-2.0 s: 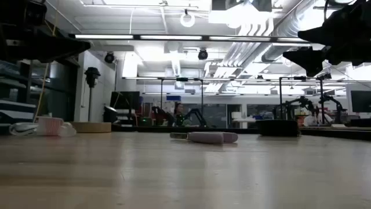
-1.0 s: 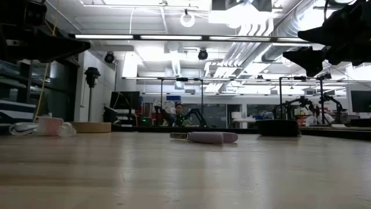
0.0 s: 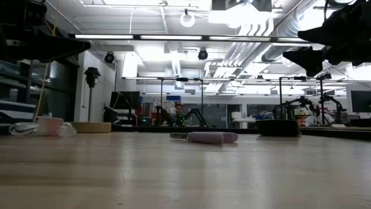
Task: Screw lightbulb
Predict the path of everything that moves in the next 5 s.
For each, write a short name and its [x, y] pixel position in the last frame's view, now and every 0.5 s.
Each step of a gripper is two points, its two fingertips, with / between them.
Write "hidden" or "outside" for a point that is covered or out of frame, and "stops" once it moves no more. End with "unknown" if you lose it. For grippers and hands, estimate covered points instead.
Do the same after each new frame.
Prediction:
robot's left gripper: [87, 41]/[82, 41] [87, 41]/[81, 41] [87, 41]/[81, 41] [87, 41]/[81, 41] [87, 41]/[81, 41] [87, 42]/[81, 41] [87, 41]/[81, 41] [87, 41]/[81, 41] [87, 42]/[81, 41] [87, 41]/[82, 41] [80, 17]/[73, 12]

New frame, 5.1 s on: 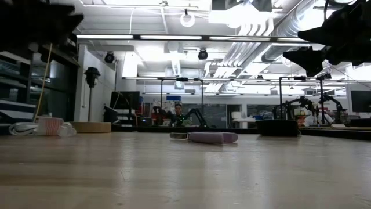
robot's left gripper: [78, 5]/outside outside outside outside outside outside [136, 21]/[137, 19] [117, 51]/[117, 51] [89, 91]/[92, 90] [88, 100]/[101, 98] [78, 108]/[92, 109]
robot's right gripper: [297, 37]/[283, 55] [297, 37]/[283, 55] [297, 37]/[283, 55] [297, 37]/[283, 55] [297, 37]/[283, 55] [297, 37]/[283, 55] [297, 40]/[283, 57] outside/[303, 11] [278, 10]/[275, 35] [276, 15]/[274, 40] [276, 16]/[275, 40]

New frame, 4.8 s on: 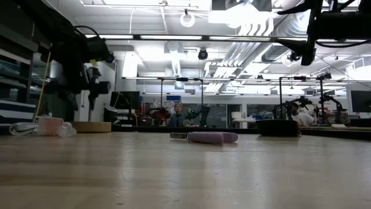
lamp with round wooden base: [91, 107] [91, 105] [90, 106] [103, 95] [127, 77] [164, 38] [199, 24] [205, 23] [210, 13] [209, 17] [208, 20]
robot's left gripper: [79, 107]/[93, 107] [80, 112]/[94, 111] [89, 115]/[91, 115] [111, 102]/[112, 102] [139, 78]/[141, 77] [173, 38]/[174, 36] [206, 26]/[206, 25] [210, 20]/[211, 18] [216, 7]/[216, 6] [211, 16]/[212, 15] [182, 22]/[186, 13]
robot's right gripper: [276, 15]/[274, 40] [276, 16]/[275, 40] [276, 16]/[275, 40] [276, 14]/[275, 39] [278, 9]/[274, 35] [273, 11]/[267, 38] [247, 25]/[248, 53] [225, 21]/[229, 50] [219, 14]/[221, 43] [220, 26]/[221, 38] [222, 23]/[223, 35]

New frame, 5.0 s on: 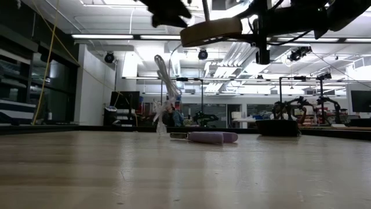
lamp with round wooden base: [208, 20] [213, 8] [211, 6] [208, 7] [205, 8] [205, 13] [203, 14] [202, 16] [180, 18] [158, 19] [136, 21]
robot's left gripper: [182, 22]/[186, 13] [166, 31]/[171, 12] [181, 21]/[182, 2] [188, 9]/outside outside outside/[183, 12] [192, 7]/[192, 21] [189, 10]/[190, 17] [167, 17]/[167, 19] [141, 11]/[140, 8] [125, 18]/[125, 16]
robot's right gripper: [222, 23]/[223, 35] [226, 1]/[225, 12] outside/[222, 5] outside/[215, 10] [216, 2]/[216, 12] [216, 10]/[216, 19] [215, 7]/[215, 16] [215, 2]/[215, 19] outside/[222, 16] [234, 17]/[234, 44] [218, 46]/[217, 67]

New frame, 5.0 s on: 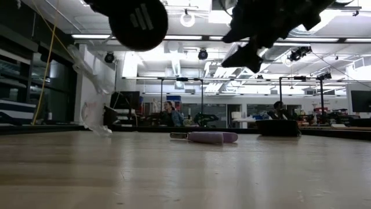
lamp with round wooden base: [136, 21] [130, 21] [121, 17] [101, 32] [81, 54] [53, 57] [30, 42] hidden hidden hidden hidden
robot's left gripper: [125, 18]/[125, 16] [118, 15]/[119, 13] outside outside [76, 29]/[72, 24] [8, 20]/outside outside outside outside outside outside
robot's right gripper: [218, 46]/[217, 67] [93, 43]/[93, 43] outside outside outside [38, 62]/[38, 62] [205, 41]/[205, 41] [223, 22]/[223, 22] [224, 13]/[224, 13] [227, 8]/[227, 8] [225, 6]/[225, 6]

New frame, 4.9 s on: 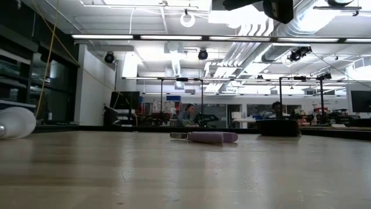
lamp with round wooden base: hidden hidden hidden [46, 80] [70, 61] [36, 39] [40, 90] [78, 62] [45, 42] hidden hidden
white light bulb: [14, 124] [30, 124] [46, 124] [61, 124] [73, 124] [94, 125] [108, 125] [217, 127] [80, 130] [56, 130] [56, 130]
robot's left gripper: outside outside outside [40, 71]/[36, 64] [84, 2]/outside outside [8, 94]/outside [57, 49]/[47, 37] [14, 34]/[2, 22] outside outside
robot's right gripper: [226, 7]/[226, 7] [224, 7]/[224, 7] [223, 8]/[223, 8] [222, 8]/[222, 8] outside [205, 2]/[205, 2] [204, 1]/[204, 1] outside outside/[208, 12] outside/[119, 17] [57, 64]/[89, 86]

